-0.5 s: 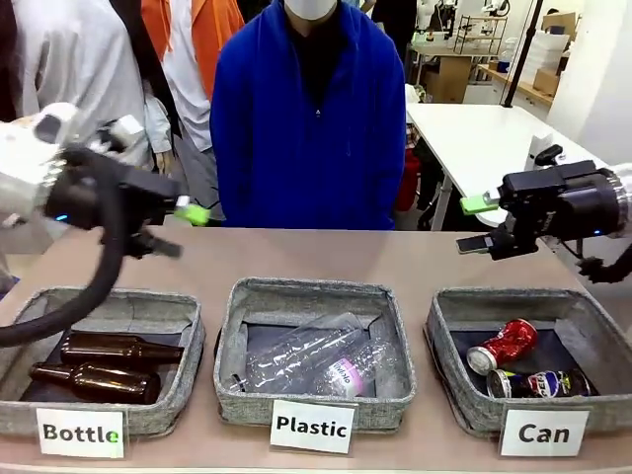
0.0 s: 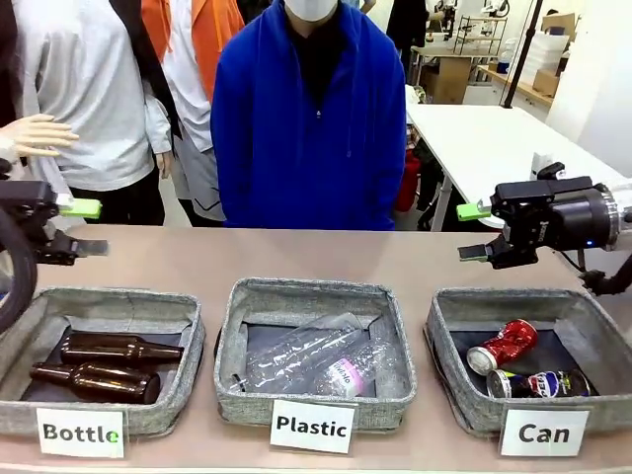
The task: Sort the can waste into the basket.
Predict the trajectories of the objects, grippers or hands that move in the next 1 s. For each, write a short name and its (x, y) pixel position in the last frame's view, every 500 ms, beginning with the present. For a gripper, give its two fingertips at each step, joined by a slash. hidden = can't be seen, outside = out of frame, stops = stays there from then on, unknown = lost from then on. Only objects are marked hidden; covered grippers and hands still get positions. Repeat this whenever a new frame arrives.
robot's left gripper: (90, 207)/(104, 241) (128, 221)/(129, 255) (125, 220)/(126, 254)

